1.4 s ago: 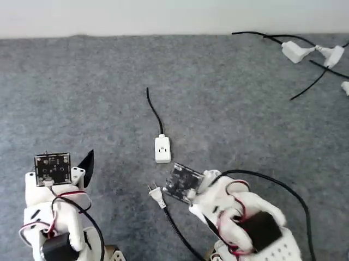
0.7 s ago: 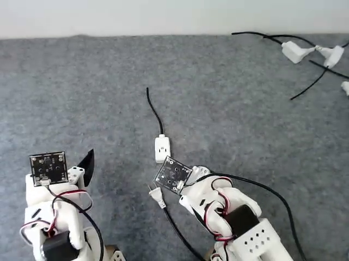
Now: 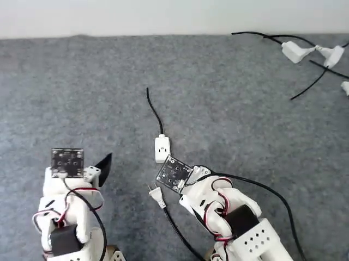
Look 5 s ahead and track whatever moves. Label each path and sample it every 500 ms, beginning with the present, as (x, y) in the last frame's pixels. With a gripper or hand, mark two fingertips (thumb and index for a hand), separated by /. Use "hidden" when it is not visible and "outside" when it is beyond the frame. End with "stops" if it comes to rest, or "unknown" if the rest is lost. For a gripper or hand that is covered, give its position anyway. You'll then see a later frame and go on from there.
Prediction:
white socket with black cord: (162, 148) (162, 148) (162, 148) (162, 148) (162, 148) (162, 148) (162, 148) (163, 152) (163, 159) (162, 169) (162, 173)
white plug with black cord: (158, 197) (158, 197) (158, 197) (158, 197) (158, 197) (158, 197) (158, 197) (158, 197) (158, 197) (155, 200) (151, 202)
left gripper: (65, 149)/(112, 153) (68, 156)/(112, 161) (71, 163)/(112, 168) (71, 166)/(111, 171) (75, 171)/(113, 177) (78, 175)/(115, 181) stops
right gripper: (181, 190)/(197, 167) (184, 189)/(202, 166) (187, 187)/(206, 165) (189, 186)/(208, 164) (189, 186)/(208, 164) (189, 186)/(208, 164) (190, 185)/(207, 162) stops
hand on the left: outside outside outside outside outside (143, 215)/(130, 187) (163, 194)/(153, 164) (177, 180)/(165, 151) (175, 178)/(159, 156) (171, 190)/(157, 178) (168, 202)/(155, 193)

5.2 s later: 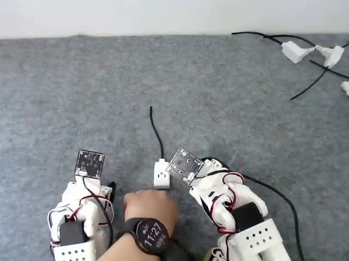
white plug with black cord: (149, 203) hidden hidden (185, 166) stops
left gripper: (78, 175)/(115, 181) (78, 175)/(115, 181) (78, 175)/(115, 181) (78, 175)/(115, 181) (78, 175)/(115, 181) (78, 175)/(115, 181) (78, 175)/(115, 181) (78, 175)/(115, 181) (78, 175)/(115, 181) (78, 173)/(115, 179) (81, 163)/(116, 171)
hand on the left: (166, 203)/(152, 194) (172, 186)/(164, 174) (178, 168)/(176, 154) (179, 185)/(171, 174) (158, 209)/(143, 193) outside outside outside outside outside outside

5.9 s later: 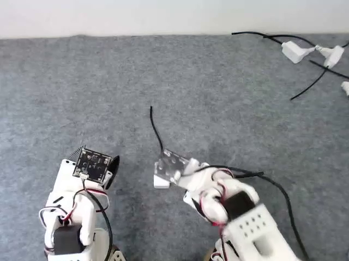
white plug with black cord: (186, 165) (186, 165) (186, 165) (186, 165) (186, 165) (186, 165) (187, 165) (188, 165) (185, 163) (174, 160) (171, 158)
left gripper: (86, 145)/(119, 156) (69, 148)/(105, 153) (52, 151)/(92, 150) (45, 152)/(86, 148) (45, 152)/(86, 149) (45, 152)/(86, 149) (45, 152)/(86, 149) (46, 152)/(87, 149) (53, 149)/(94, 148) (72, 142)/(113, 146) (90, 136)/(130, 148)
right gripper: (182, 186)/(195, 167) (181, 181)/(192, 161) (180, 177)/(189, 155) (185, 171)/(191, 149) (187, 171)/(194, 149) (185, 176)/(192, 156) (187, 173)/(191, 158) (188, 171)/(192, 160) (185, 169)/(189, 159) (173, 165)/(179, 155) (169, 163)/(175, 154)

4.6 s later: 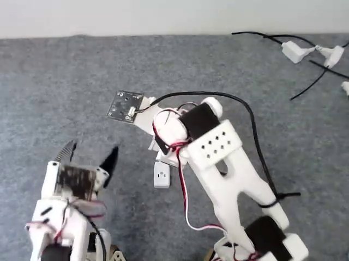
white plug with black cord: (172, 159) (170, 158) (168, 157) hidden hidden hidden (171, 171) (164, 180) (169, 174) (164, 168) (156, 171)
left gripper: (76, 140)/(117, 145) (94, 135)/(133, 148) (112, 130)/(149, 151) (115, 132)/(150, 152) (119, 134)/(150, 152) (74, 139)/(111, 143) (23, 150)/(61, 144) (5, 157)/(45, 147) (3, 158)/(43, 147) (5, 158)/(45, 148) (8, 159)/(46, 150)
right gripper: (171, 164)/(177, 154) (169, 163)/(175, 153) (166, 162)/(173, 152) (167, 166)/(173, 156) (167, 170)/(174, 160) (171, 171)/(174, 160) (173, 175)/(170, 165) (168, 182)/(160, 174) (174, 175)/(165, 169) (169, 169)/(159, 164) (161, 172)/(151, 167)

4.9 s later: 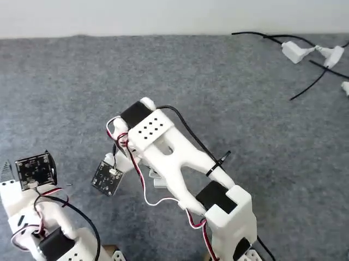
white plug with black cord: (156, 172) (158, 170) (161, 170) (162, 172) (161, 173) (164, 170) (163, 169) (159, 165) (159, 170) (160, 173) (164, 171)
right gripper: (160, 173)/(151, 167) (162, 171)/(153, 165) (166, 171)/(156, 166) (166, 173)/(157, 168) (165, 174)/(156, 168) (169, 171)/(159, 166) (168, 169)/(158, 165) (164, 165)/(154, 160) (164, 170)/(154, 165) (165, 173)/(155, 169) (169, 171)/(159, 167)

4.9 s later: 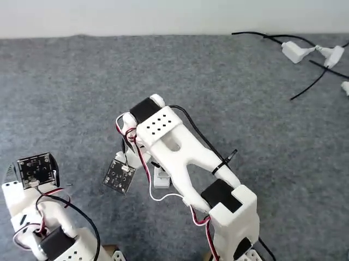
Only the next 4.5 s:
right gripper: (169, 171)/(159, 167) (167, 170)/(158, 165) (166, 168)/(156, 164) (167, 169)/(157, 165) (168, 173)/(158, 168) (168, 174)/(158, 170) (167, 176)/(158, 172) (167, 177)/(157, 173) (164, 176)/(151, 166) (153, 157)/(142, 136)

